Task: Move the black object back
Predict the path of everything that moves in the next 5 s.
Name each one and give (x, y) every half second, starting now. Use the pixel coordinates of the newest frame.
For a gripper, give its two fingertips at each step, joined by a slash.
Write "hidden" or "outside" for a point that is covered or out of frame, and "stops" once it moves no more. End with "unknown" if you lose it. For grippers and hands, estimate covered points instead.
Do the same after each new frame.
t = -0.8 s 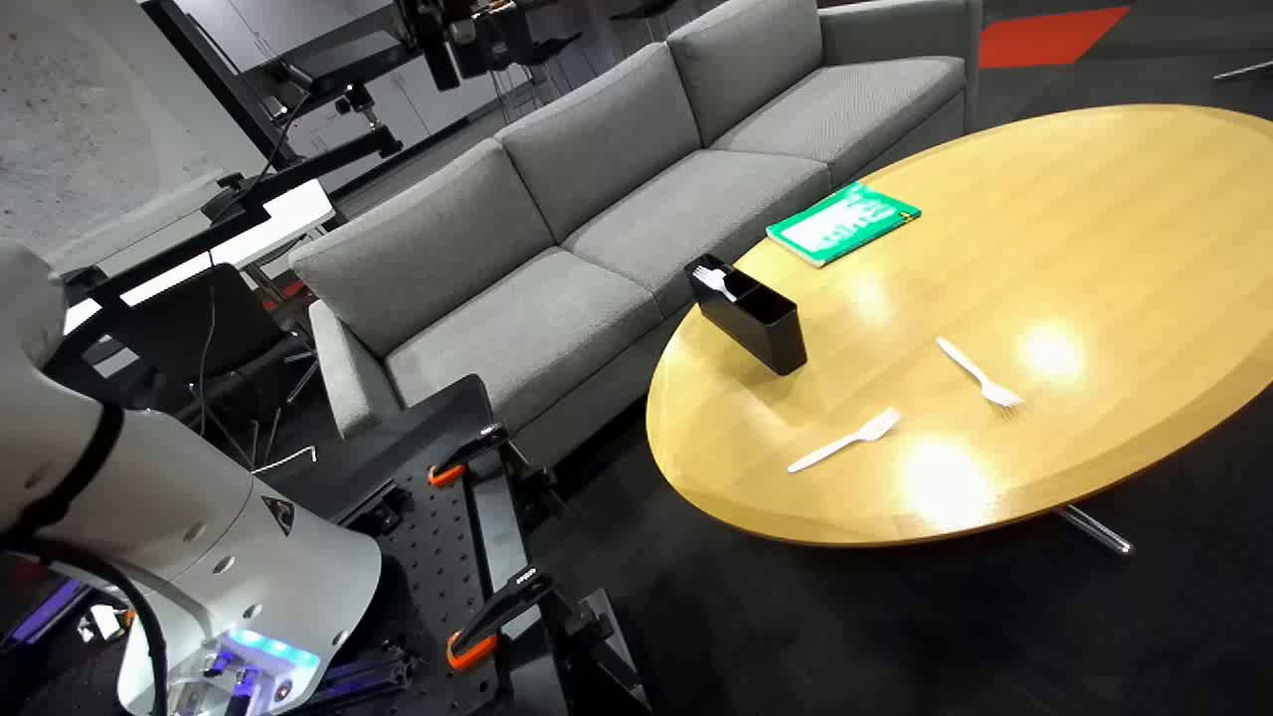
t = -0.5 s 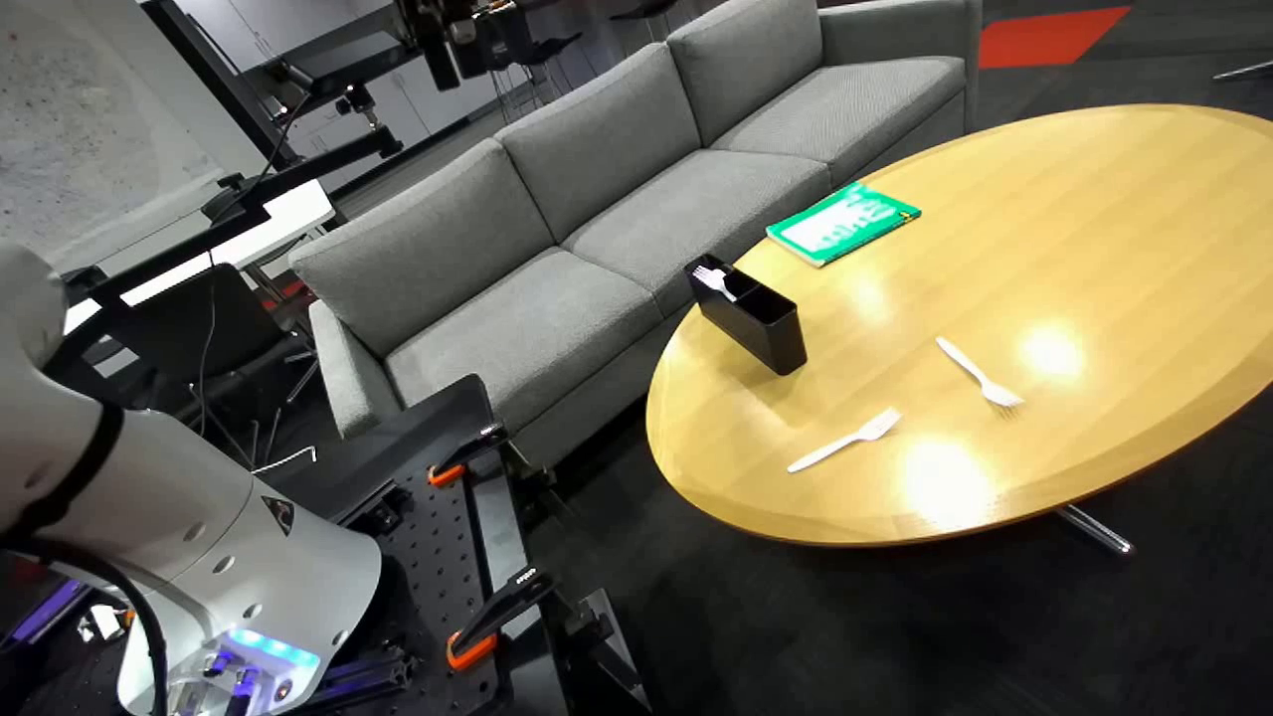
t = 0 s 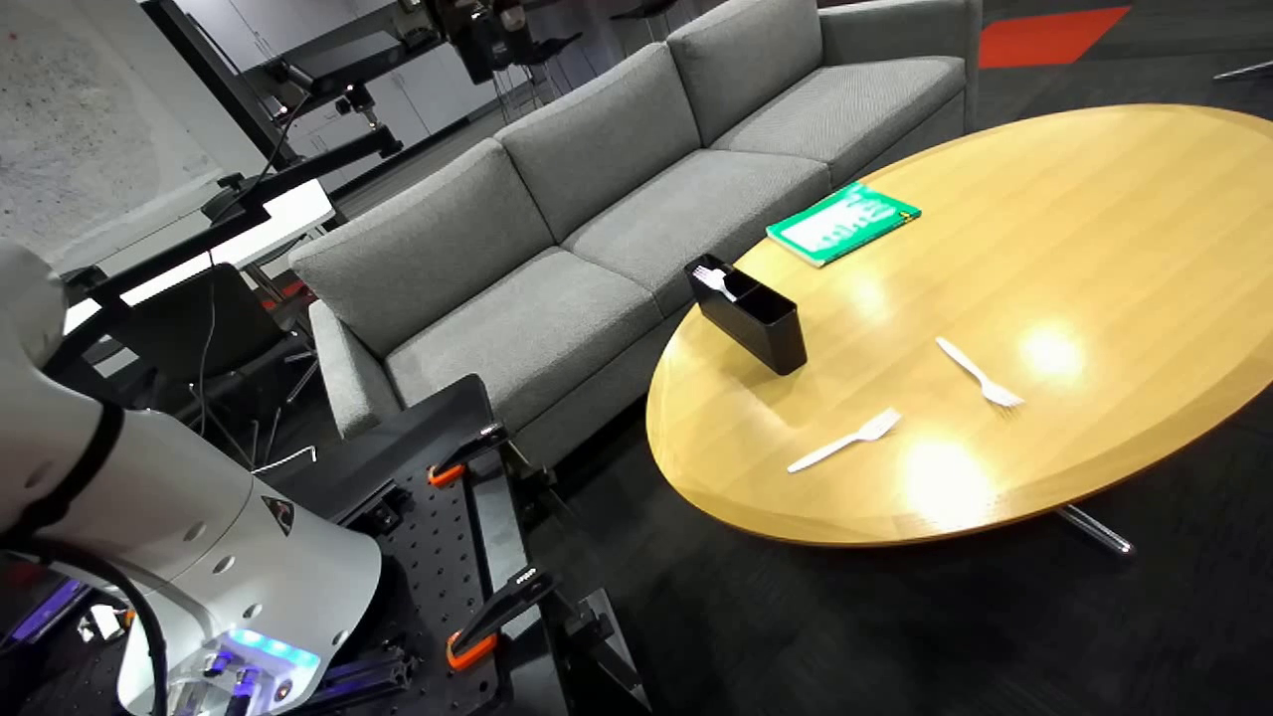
black utensil caddy: (748, 314) (748, 314) (748, 314) (748, 314) (748, 314) (748, 314) (748, 314) (748, 314) (752, 311) (761, 304) (770, 297)
gripper: (527, 60)/(487, 79) (650, 106)/(582, 130) (680, 181)/(608, 197) (689, 187)/(618, 207) (712, 231)/(653, 261) (727, 278)/(676, 305) (743, 287)/(696, 315) (755, 298)/(709, 325) (756, 313)/(726, 330) (747, 323)/(744, 325) (758, 308)/(755, 309)

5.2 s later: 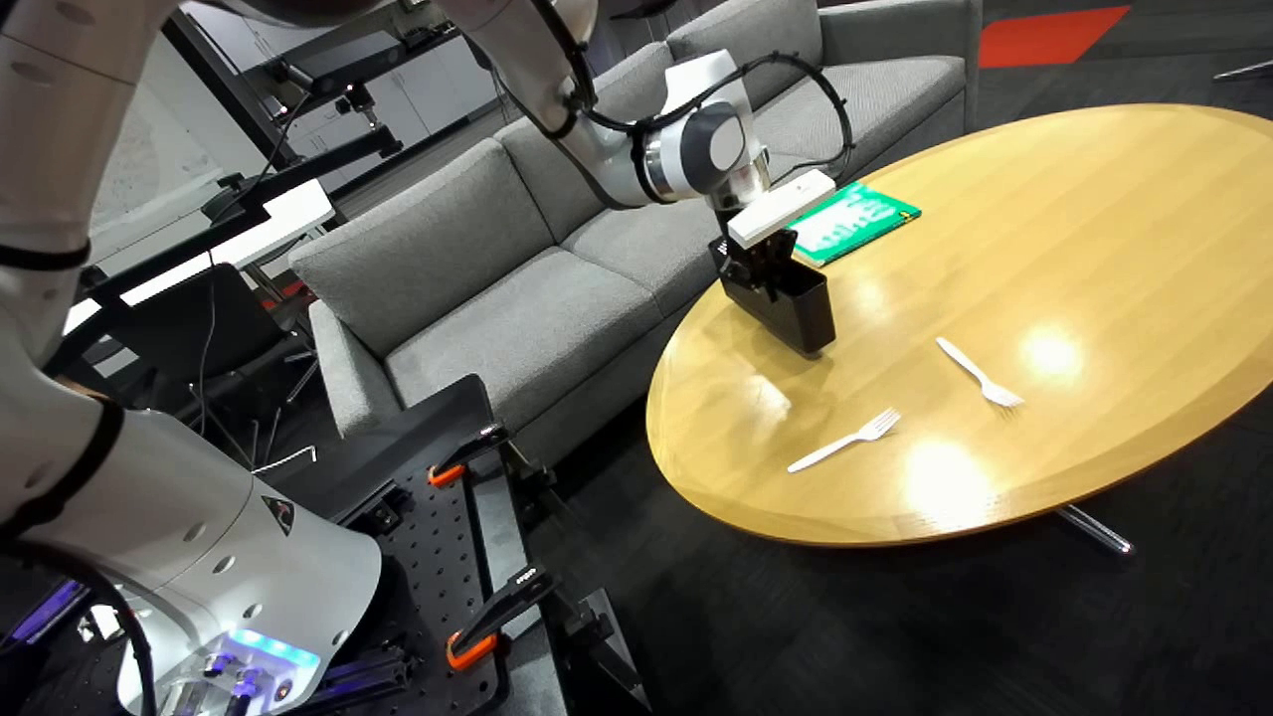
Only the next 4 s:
black utensil caddy: (774, 294) (813, 268) (822, 270) (818, 282) (815, 288) stops
gripper: (775, 298)/(772, 299) (818, 271)/(816, 273) (833, 268)/(831, 270) (829, 286)/(827, 287) (823, 292)/(820, 296) (834, 271)/(811, 295) (837, 254)/(803, 288) (824, 213)/(788, 255) (795, 177)/(749, 225)

